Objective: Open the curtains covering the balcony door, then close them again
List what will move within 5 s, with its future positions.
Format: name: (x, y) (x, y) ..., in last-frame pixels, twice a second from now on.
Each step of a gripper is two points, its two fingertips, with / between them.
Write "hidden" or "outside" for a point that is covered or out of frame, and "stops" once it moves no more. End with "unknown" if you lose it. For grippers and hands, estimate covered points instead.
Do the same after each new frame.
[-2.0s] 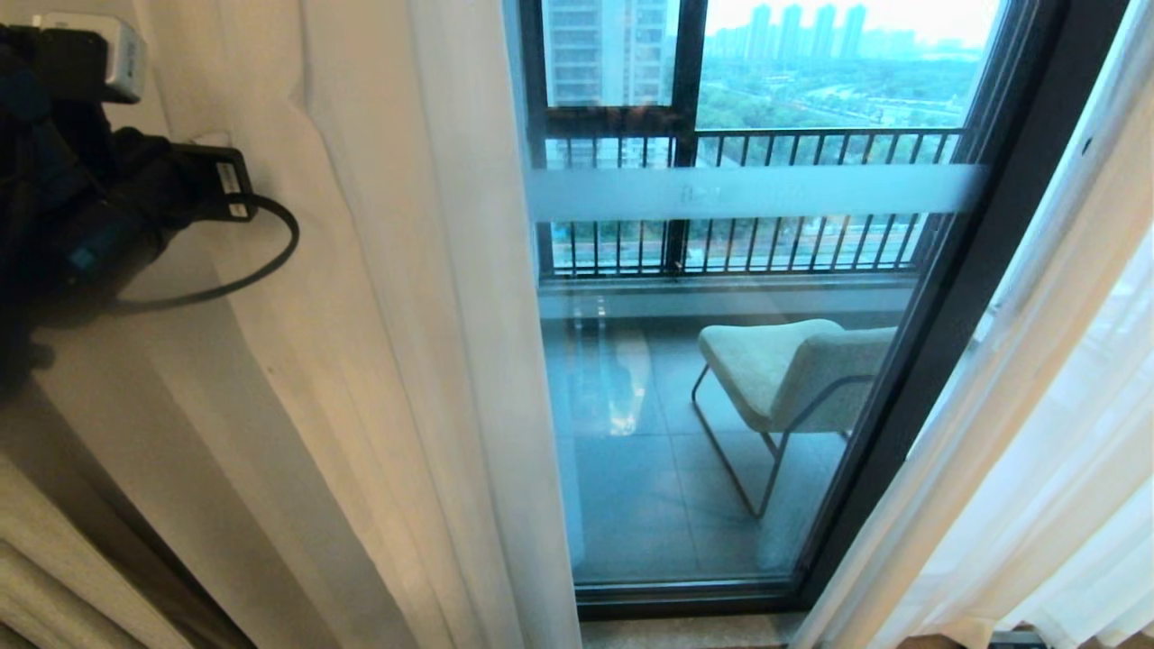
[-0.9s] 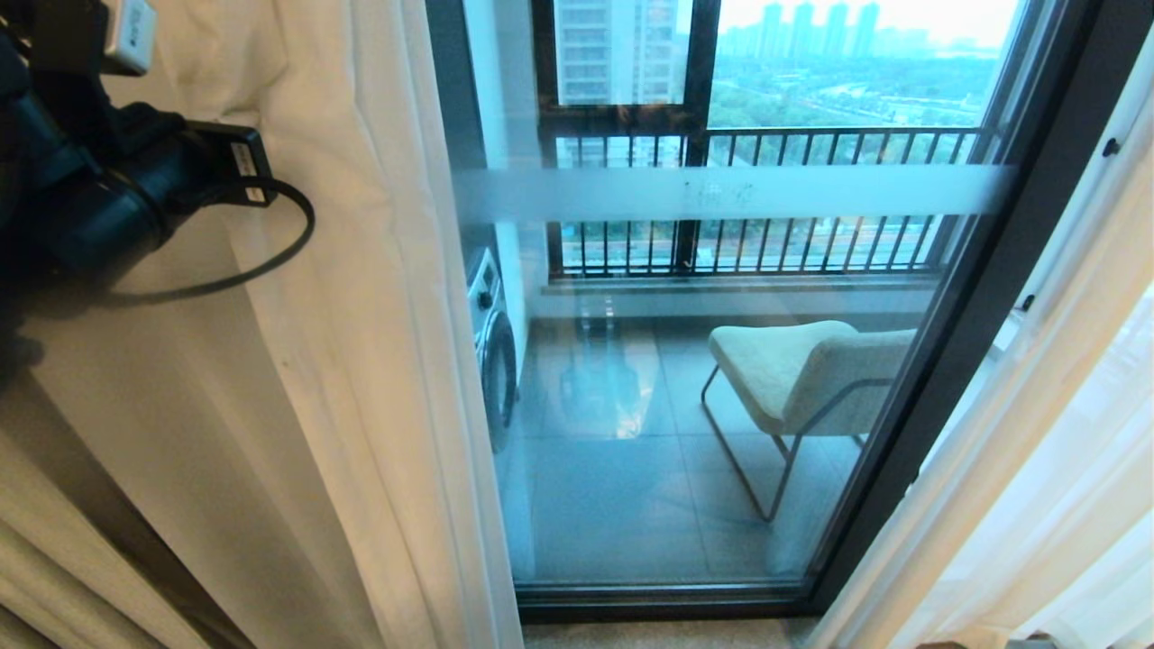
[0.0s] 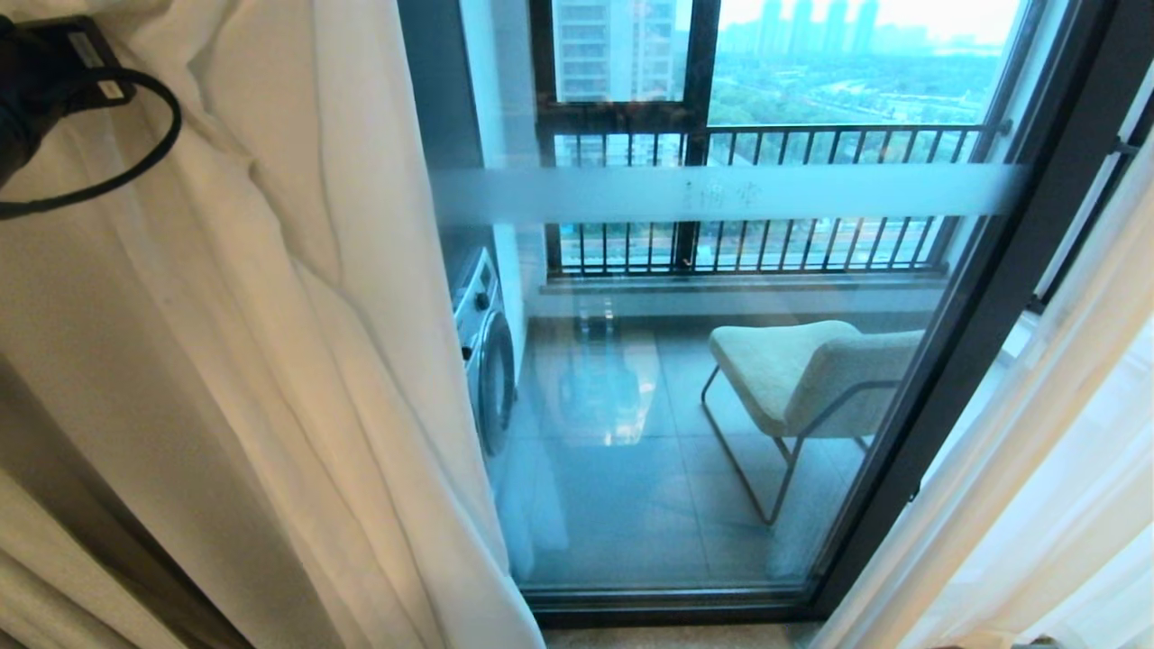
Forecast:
sheer white curtain: (276, 324) (237, 321) (202, 328) (166, 367) (130, 406) (101, 442) (101, 447) (104, 442) (105, 437) (107, 434) (113, 428)
robot's left gripper: (86, 34)/(90, 33) outside outside outside outside stops

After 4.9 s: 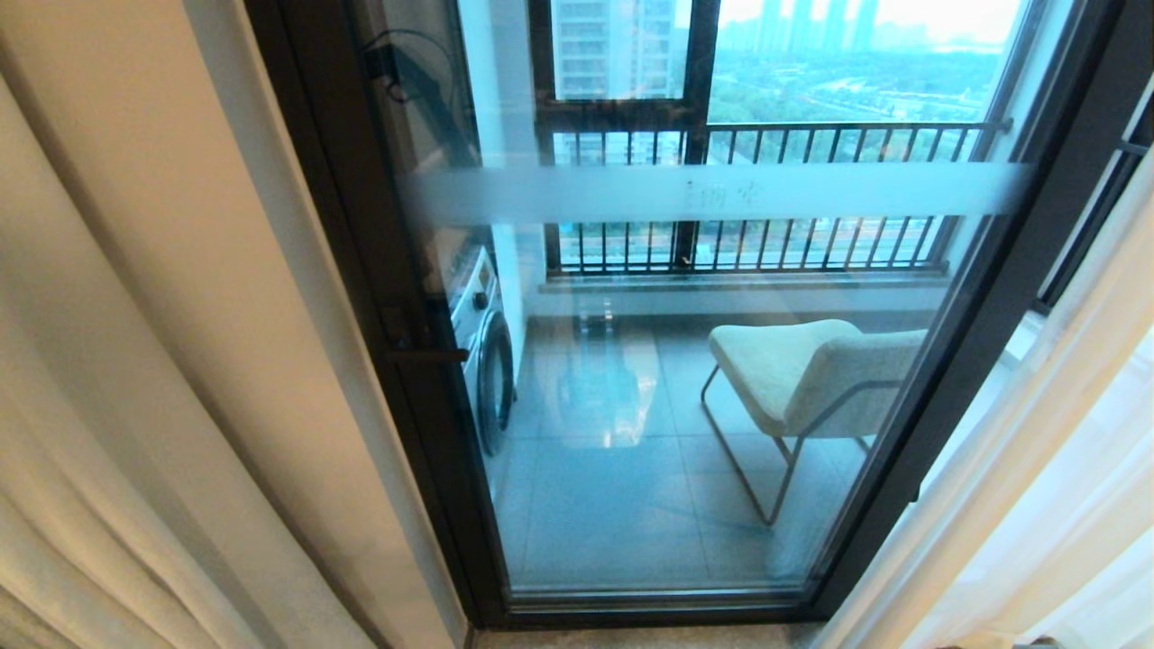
robot's left gripper: outside outside outside outside outside outside (102, 376)/(106, 376) (193, 566)/(196, 567) outside outside outside

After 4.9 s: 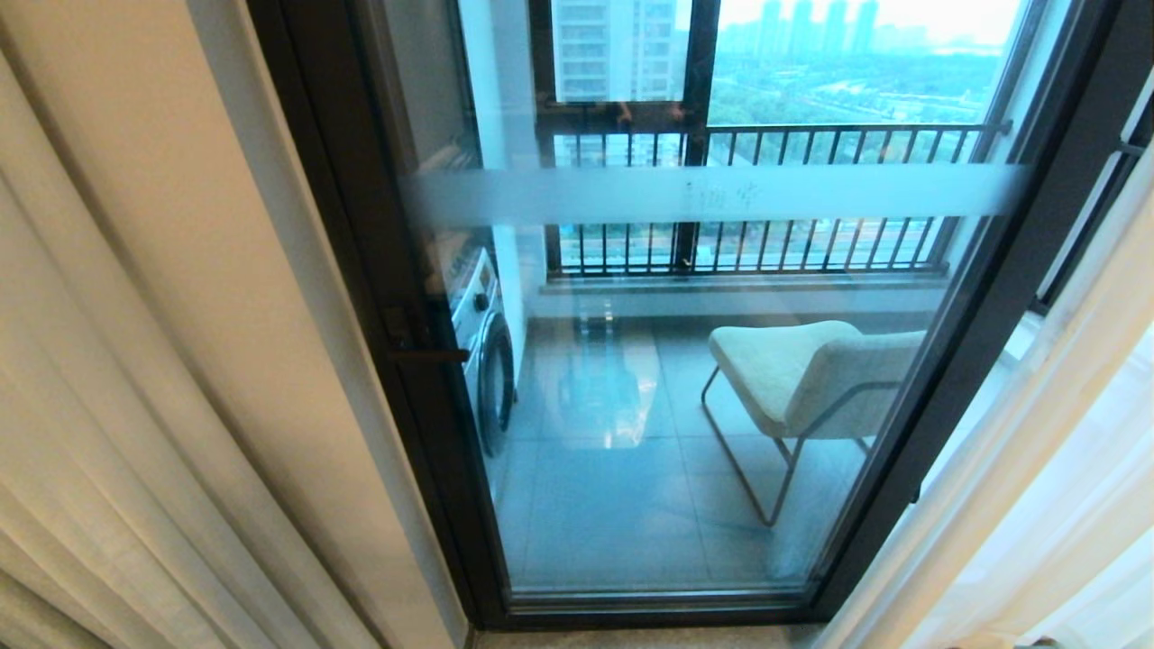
sheer white curtain: (119, 424) (119, 424) (119, 424) (122, 422) (107, 463) (99, 493) (92, 520) (82, 542) (75, 554) stops
sheer white curtain: (1051, 454) (1051, 454) (1051, 454) (1051, 454) (1028, 407) (1003, 380) (978, 359) (946, 347) (914, 337) (902, 334) (902, 334)

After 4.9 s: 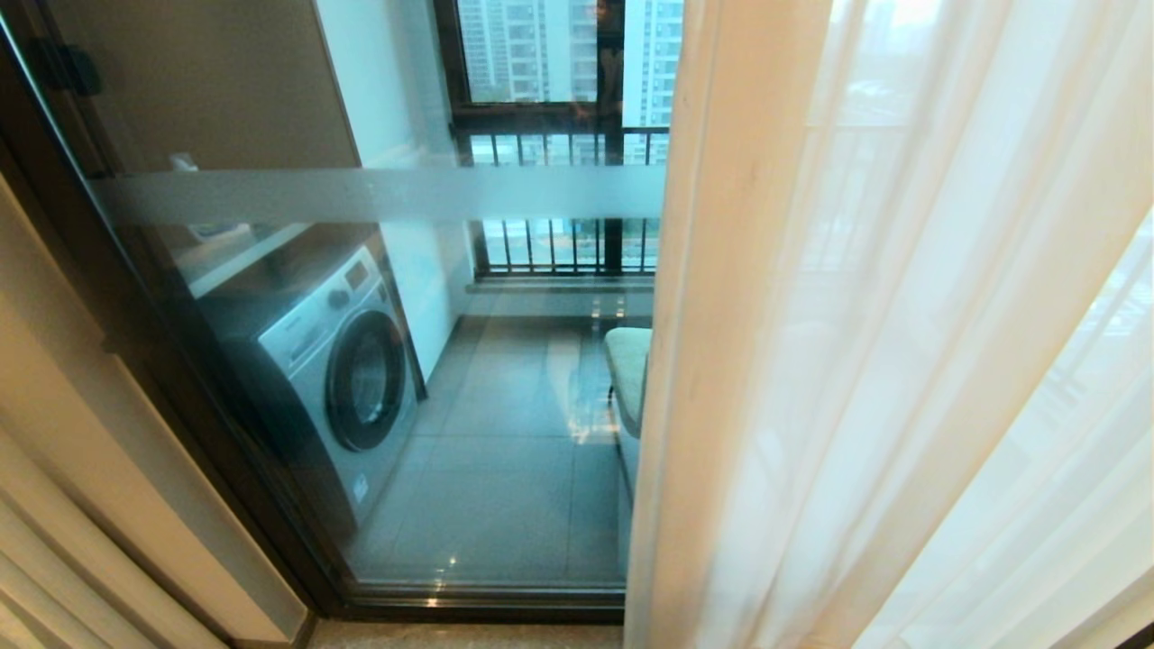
robot's right gripper: outside outside outside outside (982, 186)/(991, 175) (825, 216)/(861, 189) (726, 219)/(773, 190) (666, 212)/(718, 189) (653, 223)/(719, 203) (634, 212)/(711, 193) (620, 206)/(710, 187)

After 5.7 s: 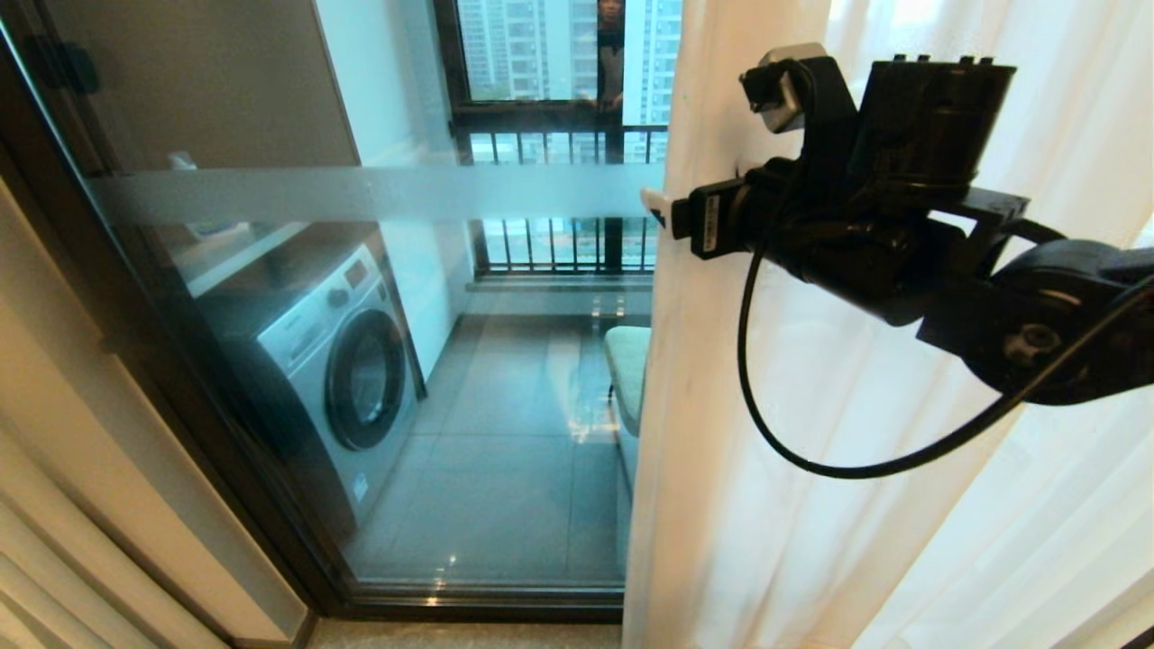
sheer white curtain: (902, 334) (903, 334) (905, 334) (911, 335) (914, 335) (914, 335) (914, 335) (915, 335) (919, 337) (923, 340) (934, 344)
robot's right gripper: (647, 194)/(744, 173) (657, 170)/(748, 151) (676, 166)/(763, 147) (695, 158)/(782, 142) (696, 154)/(784, 138) (697, 151)/(785, 136) (699, 150)/(787, 134) (701, 145)/(790, 129) (722, 138)/(774, 129) (753, 121)/(756, 121) (792, 108)/(795, 108)

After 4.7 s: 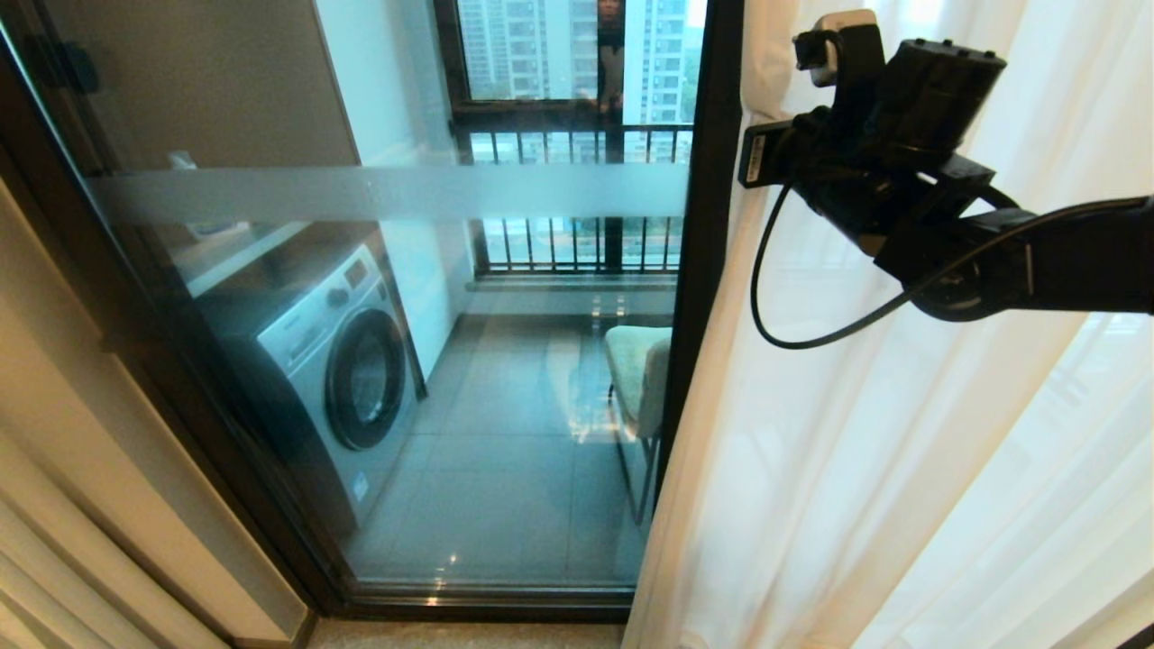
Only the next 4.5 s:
sheer white curtain: (925, 341) (942, 347) (968, 351) (985, 356) (1001, 361) (1015, 366) (1006, 360) stops
robot's right gripper: (762, 118)/(765, 117) (823, 99)/(826, 98) (885, 79)/(888, 78) (981, 96)/(985, 96) (1060, 107)/(1064, 107) (1092, 142)/(1096, 142) (1117, 117)/(1121, 116) (1112, 108)/(1117, 108) (1097, 95)/(1101, 95) (1079, 87)/(1083, 87)

